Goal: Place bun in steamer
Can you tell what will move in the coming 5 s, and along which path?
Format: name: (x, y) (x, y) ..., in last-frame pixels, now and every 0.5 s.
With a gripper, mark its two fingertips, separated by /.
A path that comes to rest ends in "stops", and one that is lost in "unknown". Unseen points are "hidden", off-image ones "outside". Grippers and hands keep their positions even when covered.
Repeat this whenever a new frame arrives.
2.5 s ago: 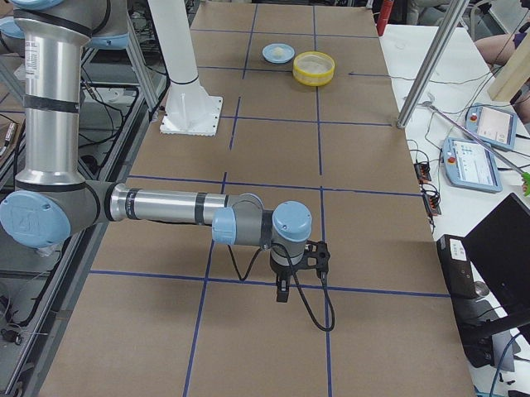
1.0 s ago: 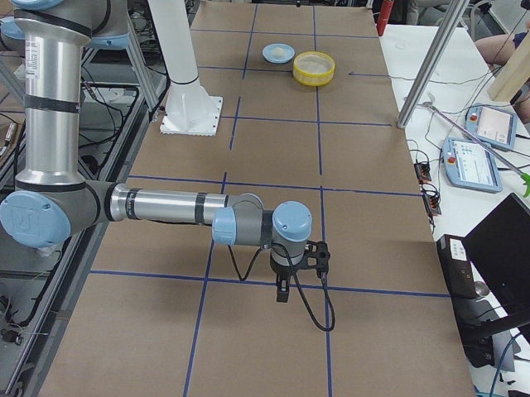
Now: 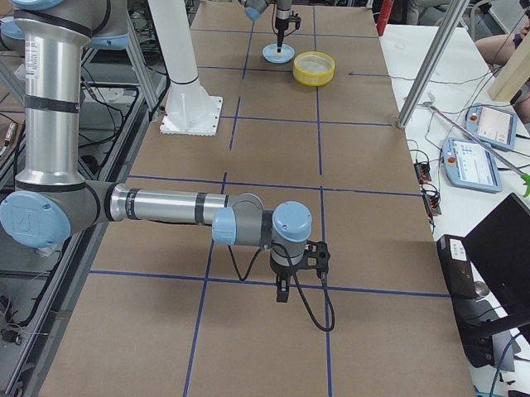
white bun: (278, 52) (278, 52) (278, 52) (278, 52) (278, 52) (287, 52) (297, 52) (306, 52) (308, 59) (311, 65) (311, 66)
robot's left gripper: (279, 48)/(278, 55) (274, 50)/(273, 57) (276, 52)/(275, 59) (277, 54)/(275, 60) (276, 55)/(276, 60) (277, 56)/(276, 58) (287, 49)/(287, 51) (305, 58)/(305, 60) (309, 66)/(309, 68) stops

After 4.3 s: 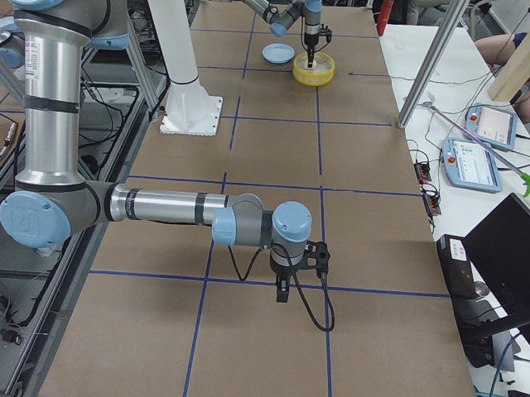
robot's left gripper: (308, 68)/(308, 71) (309, 69)/(310, 72) (310, 70)/(310, 73) (310, 70)/(310, 73) (311, 65)/(311, 72) (319, 41)/(319, 49) (312, 6)/(311, 14) outside outside stops

